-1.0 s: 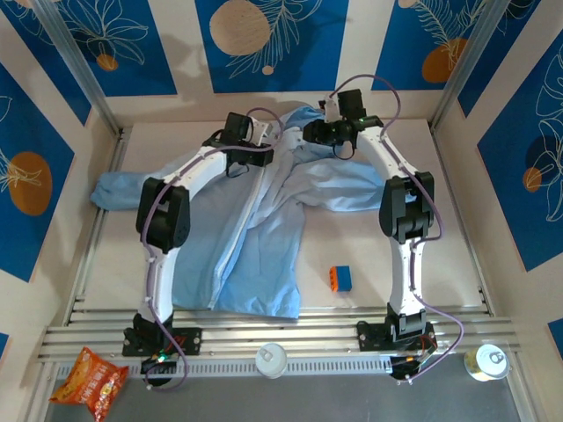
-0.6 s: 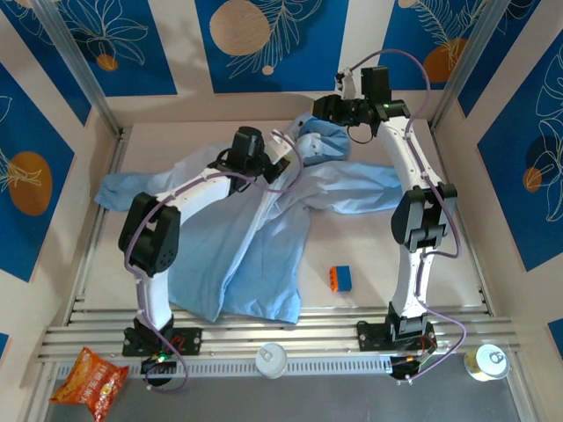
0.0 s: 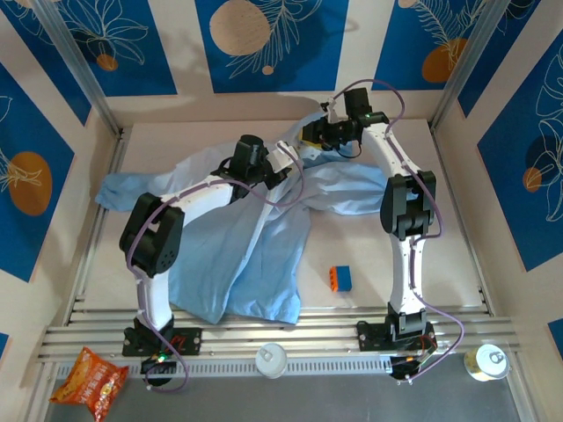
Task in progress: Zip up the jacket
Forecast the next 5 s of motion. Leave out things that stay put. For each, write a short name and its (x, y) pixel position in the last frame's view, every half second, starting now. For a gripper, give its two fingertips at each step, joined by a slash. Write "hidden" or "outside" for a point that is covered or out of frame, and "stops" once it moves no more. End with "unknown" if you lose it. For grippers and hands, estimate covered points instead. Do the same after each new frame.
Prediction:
light blue hooded jacket: (255, 214) (255, 214) (255, 214) (255, 214) (255, 214) (255, 214) (255, 214) (256, 213) (257, 210) (259, 203) (259, 201)
robot's left gripper: (291, 164)/(292, 165) (291, 164)/(292, 165) (291, 165)/(292, 165) (291, 165)/(292, 165) (291, 165)/(291, 166) (288, 164)/(288, 164) (285, 161)/(286, 162) (285, 162)/(286, 162) (281, 155)/(288, 162) (260, 146)/(273, 157) (216, 151)/(237, 160)
robot's right gripper: (299, 139)/(305, 143) (295, 145)/(301, 150) (294, 143)/(299, 148) (295, 144)/(298, 147) (295, 146)/(295, 146) (294, 143)/(294, 143) (295, 136)/(295, 136) (304, 128)/(304, 128) (304, 120)/(305, 120) (317, 120)/(317, 120) (316, 104)/(330, 103)

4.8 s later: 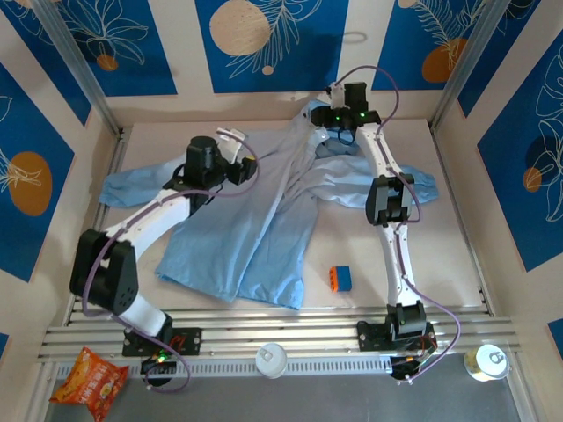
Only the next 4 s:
robot's left gripper: (237, 150)/(254, 158) (163, 162)/(199, 167) (162, 212)/(194, 214) (158, 226)/(190, 227) (161, 211)/(192, 212) (168, 205)/(198, 207) (165, 202)/(195, 203) stops
robot's right gripper: (313, 115)/(323, 114) (318, 121)/(342, 117) (332, 185)/(359, 180) (355, 201)/(383, 200) (360, 196)/(388, 196) (354, 196)/(382, 195) stops

